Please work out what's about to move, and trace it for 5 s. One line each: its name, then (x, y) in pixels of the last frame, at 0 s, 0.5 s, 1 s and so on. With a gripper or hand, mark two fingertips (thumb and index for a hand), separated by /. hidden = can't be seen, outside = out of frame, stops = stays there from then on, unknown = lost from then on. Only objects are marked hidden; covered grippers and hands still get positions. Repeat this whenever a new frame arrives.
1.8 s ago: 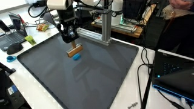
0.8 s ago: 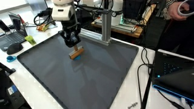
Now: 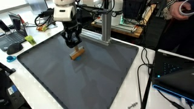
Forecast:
wooden roller: (76, 51) (76, 51) (76, 51) (75, 50) (74, 50) (73, 50) (74, 50) (75, 51) (77, 52) (80, 54) (80, 48)
white tape roll: (188, 8) (185, 8) (182, 8) (185, 7) (189, 6) (193, 5) hidden hidden (193, 8) hidden hidden
human hand: (190, 6)/(189, 18) (185, 6)/(184, 18) (181, 6)/(179, 18) (184, 5)/(182, 17) (188, 4)/(187, 15) (192, 3)/(192, 14) (193, 4)/(193, 14) (193, 5)/(193, 16) (193, 7)/(193, 17) outside outside
gripper: (72, 44)/(77, 40) (73, 44)/(78, 41) (71, 43)/(77, 40) (70, 43)/(76, 40) (69, 43)/(74, 40) (69, 43)/(75, 40) (70, 44)/(76, 40) (71, 44)/(76, 41) (74, 45)/(79, 41) (78, 47)/(82, 43) (78, 43)/(83, 39)

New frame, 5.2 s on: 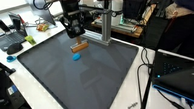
wooden roller: (79, 44) (76, 28) (77, 30) (76, 34) (76, 39) (75, 45) (74, 50) (75, 51) (76, 51) (75, 52) (73, 54)
gripper: (73, 33)/(80, 31) (68, 14)/(76, 13) (70, 15)/(77, 15) (69, 22)/(75, 23) (69, 23)/(75, 24) (67, 34)/(72, 36) (68, 40)/(73, 42) (68, 41)/(73, 43) (70, 40)/(74, 42) (69, 40)/(74, 43) (66, 43)/(70, 45)

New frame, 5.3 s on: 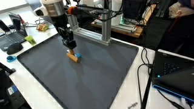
wooden roller: (72, 55) (75, 53) (77, 50) (77, 50) (77, 50) (76, 51) (75, 52) (73, 53) (72, 54) (74, 53) (75, 52)
gripper: (67, 42)/(71, 45) (73, 40)/(77, 42) (73, 40)/(77, 42) (68, 37)/(72, 39) (68, 41)/(72, 43) (69, 40)/(73, 43) (69, 40)/(73, 43) (66, 43)/(70, 45) (66, 42)/(70, 45) (68, 41)/(72, 44) (69, 41)/(73, 44)

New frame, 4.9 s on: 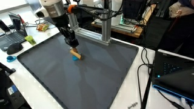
wooden roller: (75, 52) (75, 52) (74, 53) (73, 54) (72, 55) (69, 56) (66, 44) (71, 34) (82, 28) (87, 25) (91, 21)
gripper: (69, 41)/(73, 43) (69, 41)/(73, 44) (68, 42)/(72, 44) (67, 42)/(71, 45) (66, 43)/(70, 46) (64, 44)/(68, 47) (57, 29)/(61, 31) (66, 14)/(70, 15) (77, 13)/(81, 15) (83, 11)/(87, 12) (87, 7)/(92, 8)

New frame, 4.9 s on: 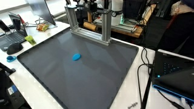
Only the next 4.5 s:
wooden roller: (90, 21) (93, 21) (95, 21) (95, 20) stops
gripper: (86, 7)/(91, 9) (90, 8)/(95, 9) (91, 7)/(96, 9) (92, 7)/(97, 8) (93, 6)/(98, 7) (90, 2)/(100, 4) outside outside outside (66, 0)/(77, 3)

